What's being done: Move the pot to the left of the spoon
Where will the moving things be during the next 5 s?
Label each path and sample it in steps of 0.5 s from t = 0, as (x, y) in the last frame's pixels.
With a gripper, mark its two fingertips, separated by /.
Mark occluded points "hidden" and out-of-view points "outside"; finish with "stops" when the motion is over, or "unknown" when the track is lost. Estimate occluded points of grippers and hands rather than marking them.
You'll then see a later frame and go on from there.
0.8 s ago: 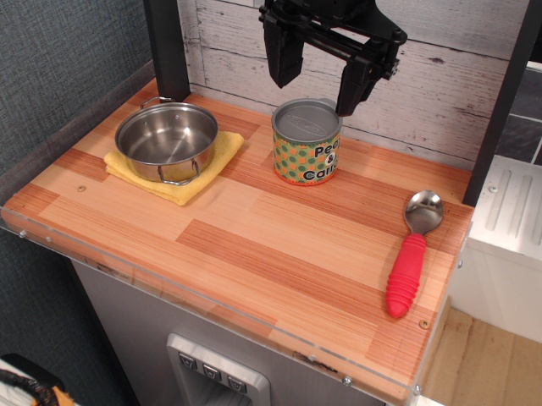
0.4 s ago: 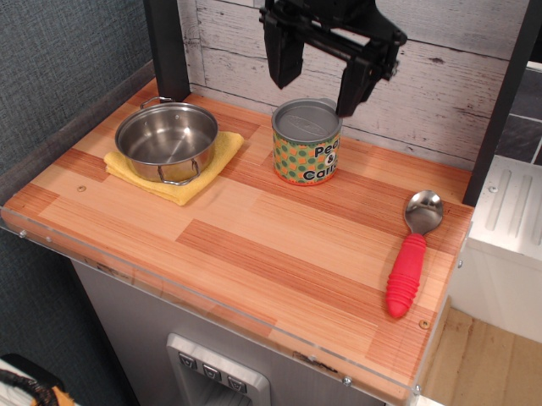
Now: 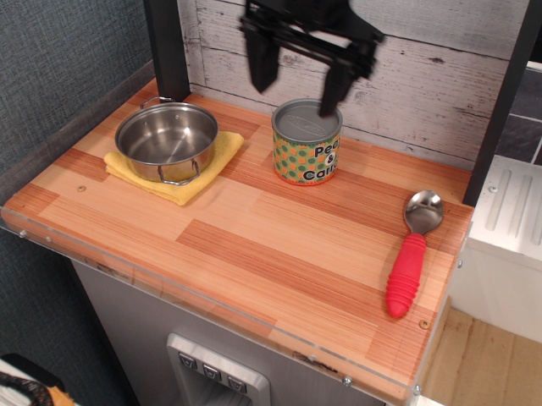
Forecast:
small steel pot: (167, 142) (167, 142) (167, 142) (167, 142) (167, 142) (167, 142) (169, 141) (175, 136) (175, 108) (197, 110) (259, 157)
black robot gripper: (262, 91)/(325, 117) (200, 110)/(263, 117) (137, 129)/(201, 117) (115, 145)/(174, 125) (112, 166)/(166, 144) (115, 176)/(163, 154) (125, 175)/(151, 161) (127, 161)/(142, 152) (124, 135)/(138, 126) (139, 137)/(154, 128) (195, 177)/(210, 171)

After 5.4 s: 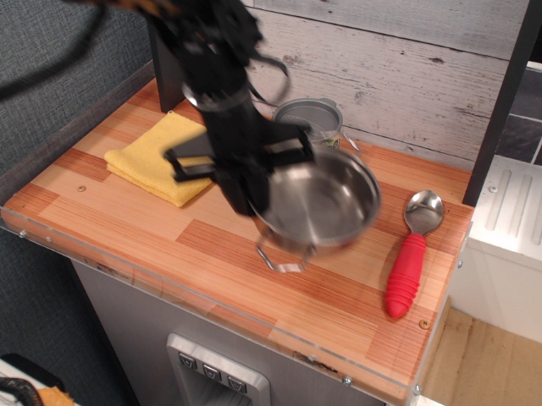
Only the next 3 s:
small steel pot: (314, 200) (331, 234) (330, 248) (325, 253) stops
black robot gripper: (246, 214)/(261, 211) (265, 244)/(281, 241) (264, 260)/(280, 257) (258, 268)/(278, 264) (243, 255)/(282, 250) (219, 209)/(280, 209) (227, 157)/(302, 170)

